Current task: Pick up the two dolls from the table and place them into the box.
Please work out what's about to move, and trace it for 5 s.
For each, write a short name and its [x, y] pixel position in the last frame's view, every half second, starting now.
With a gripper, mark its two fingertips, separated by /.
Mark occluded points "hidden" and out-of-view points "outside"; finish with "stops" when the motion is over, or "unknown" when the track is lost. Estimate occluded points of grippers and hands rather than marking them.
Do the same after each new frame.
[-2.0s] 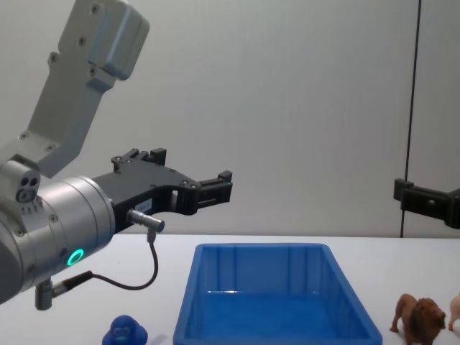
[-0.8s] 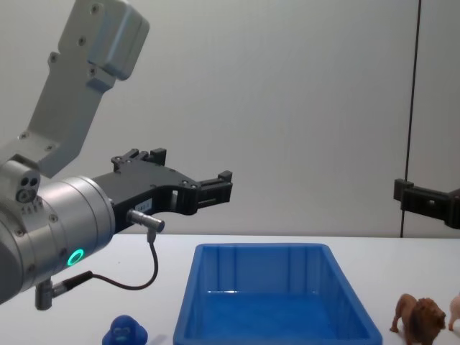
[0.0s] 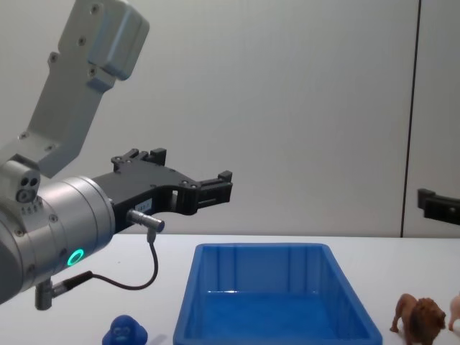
pink toy pig: [458, 312] [458, 312] [458, 312] [458, 312] [458, 312] [458, 312] [457, 304] [448, 267] [430, 206] [367, 210] [332, 240]
robot's right gripper: [419, 201]/outside [457, 229]/outside outside outside outside outside outside outside [422, 221]/[443, 216] [363, 229]/[383, 222] [332, 261]/[351, 251]

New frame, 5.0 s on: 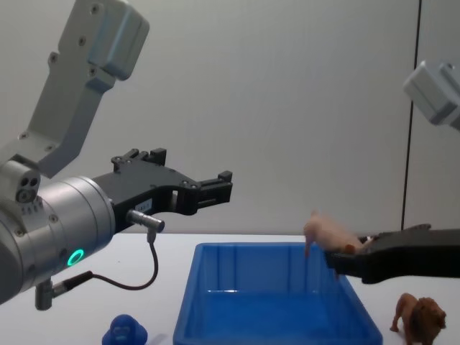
pink toy pig: [332, 240] [266, 310] [239, 339] stops
brown toy lion: [419, 319] [419, 319] [419, 319] [419, 319] [419, 319] [419, 319] [420, 304] [391, 260] [362, 216] [329, 242] [295, 285]
robot's right gripper: [332, 261]/[351, 251] [311, 273]/[354, 252] [347, 255]/[401, 235] [390, 274]/[444, 254] [396, 318]/[449, 295] [397, 342]/[438, 323] [409, 312]/[432, 303] [398, 231]/[423, 224] [354, 204]/[378, 198] [314, 247]/[356, 232] [322, 243]/[378, 223]

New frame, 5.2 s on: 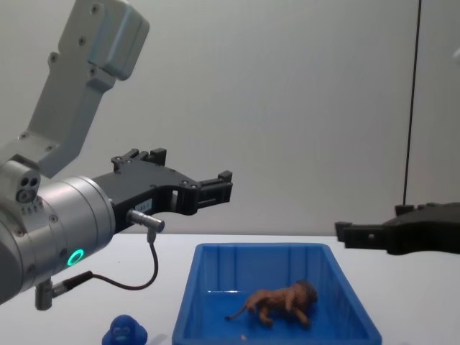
blue toy gorilla: [125, 334] [125, 334] [125, 334] [125, 334] [125, 334] [125, 334] [125, 334] [126, 333] [126, 332] [127, 331] [127, 315]
robot's left gripper: [160, 155]/[221, 176] [160, 155]/[221, 176] [145, 172]/[208, 195] [114, 213]/[180, 235] [92, 266]/[155, 288] [79, 298]/[137, 321] [79, 302]/[130, 326] [94, 303]/[139, 327] [123, 306]/[158, 326] [144, 308]/[160, 318] [150, 304]/[157, 308]
robot's right gripper: [337, 236]/[392, 218] [368, 235]/[421, 217] [378, 237]/[431, 217] [381, 237]/[434, 218] stops

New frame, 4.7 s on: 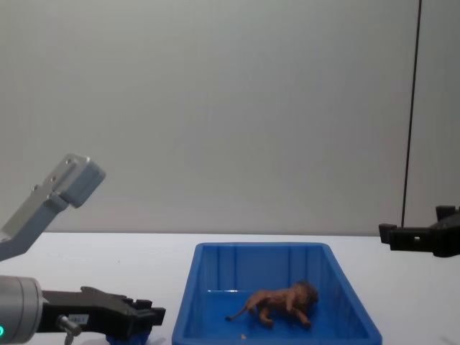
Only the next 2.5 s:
blue toy gorilla: [129, 328] [126, 308] [126, 277] [158, 236] [206, 213] [232, 274]
robot's left gripper: [147, 307]/[158, 314] [150, 301]/[156, 305] [143, 263]/[147, 265] [173, 222]/[176, 224] [224, 196]/[228, 198] [256, 178]/[275, 189]

